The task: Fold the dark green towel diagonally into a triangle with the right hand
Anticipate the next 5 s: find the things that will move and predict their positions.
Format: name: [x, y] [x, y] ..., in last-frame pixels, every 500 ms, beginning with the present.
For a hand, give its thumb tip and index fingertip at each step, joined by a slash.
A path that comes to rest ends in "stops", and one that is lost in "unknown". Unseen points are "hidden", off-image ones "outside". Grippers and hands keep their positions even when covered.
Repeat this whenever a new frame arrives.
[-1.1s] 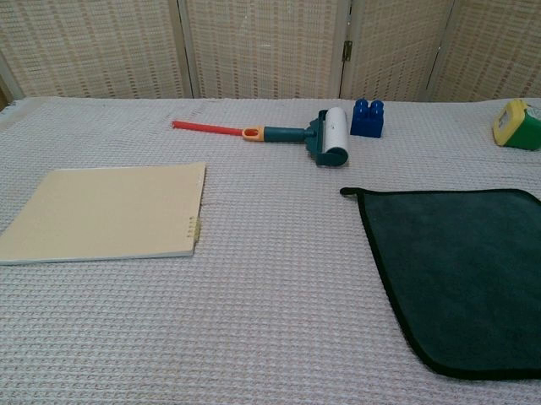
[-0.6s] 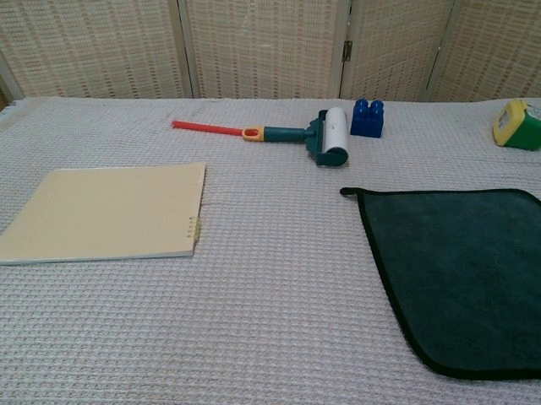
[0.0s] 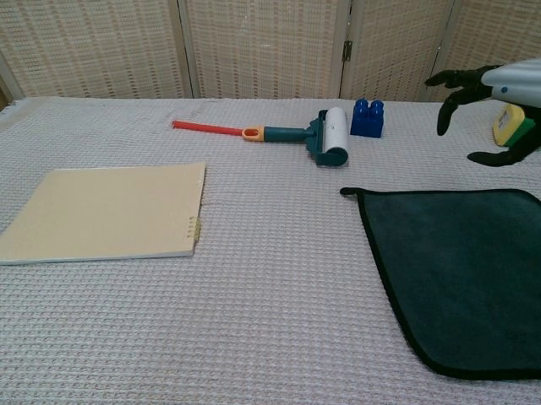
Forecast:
dark green and yellow towel: [490, 280] [490, 280] [490, 280] [490, 280] [491, 280] [491, 280] [494, 281] [506, 292] [518, 298] [527, 302] [533, 306]
robot hand: [468, 157]/[440, 134] [401, 186]/[380, 170] [376, 199]/[357, 185] [360, 202]/[345, 190] [361, 200]/[350, 190] [371, 197]/[366, 187] [401, 193]/[396, 184] [511, 241]/[511, 230] outside outside outside

